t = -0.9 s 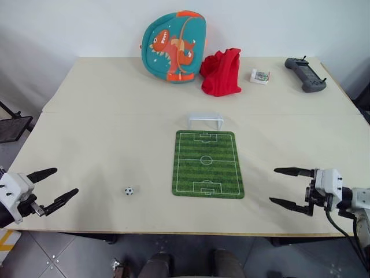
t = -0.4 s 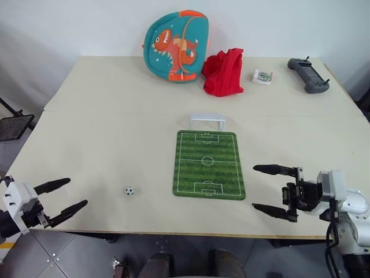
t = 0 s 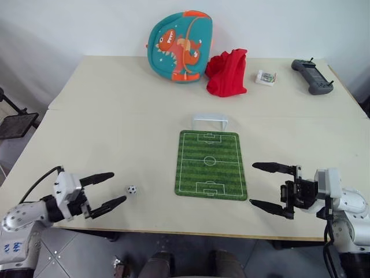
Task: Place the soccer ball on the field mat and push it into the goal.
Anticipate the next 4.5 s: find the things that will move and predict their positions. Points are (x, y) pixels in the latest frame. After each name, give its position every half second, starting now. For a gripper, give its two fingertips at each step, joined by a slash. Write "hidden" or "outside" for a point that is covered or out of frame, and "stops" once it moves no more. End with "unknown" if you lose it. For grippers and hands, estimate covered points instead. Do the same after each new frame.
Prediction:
small soccer ball: (132, 189) (131, 189) (137, 172) (203, 184) (211, 189) (213, 191) (212, 185) stops
left gripper: (114, 174)/(126, 197) (133, 179)/(140, 192) (142, 167)/(146, 175) (210, 180)/(211, 189) (218, 185)/(219, 195) (221, 184)/(221, 197) (219, 174)/(220, 188) (221, 180)/(222, 190) (223, 189)/(224, 195) (223, 192)/(224, 196)
right gripper: (252, 165)/(250, 200) (251, 165)/(247, 199) (258, 158)/(251, 191) (275, 167)/(272, 201) (269, 162)/(264, 196) (269, 160)/(262, 194) (277, 171)/(271, 204) (285, 178)/(279, 210) (295, 184)/(286, 215) (297, 185)/(287, 215)

